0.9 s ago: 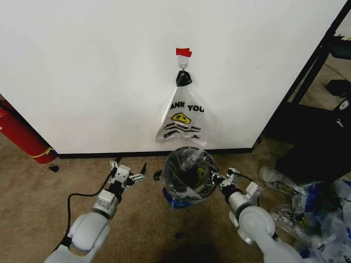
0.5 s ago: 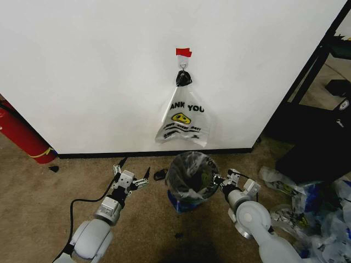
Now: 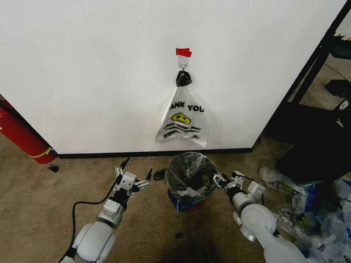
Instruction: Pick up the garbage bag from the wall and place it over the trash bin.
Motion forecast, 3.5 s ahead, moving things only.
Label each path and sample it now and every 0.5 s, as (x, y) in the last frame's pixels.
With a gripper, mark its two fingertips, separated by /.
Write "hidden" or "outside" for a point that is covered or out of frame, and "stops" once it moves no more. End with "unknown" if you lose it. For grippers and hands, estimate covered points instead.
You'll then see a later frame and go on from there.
robot's left gripper: (129, 159)/(150, 168) (127, 158)/(149, 166) (117, 139)/(142, 141) (115, 140)/(140, 143) (115, 145)/(141, 148) (111, 144)/(138, 147) (114, 146)/(141, 150) (114, 148)/(142, 152)
robot's right gripper: (223, 177)/(213, 172) (223, 172)/(210, 164) (266, 152)/(237, 152) (273, 161)/(243, 161) (267, 160)/(238, 161) (261, 157)/(232, 159) (244, 157)/(217, 163) (250, 156)/(222, 160)

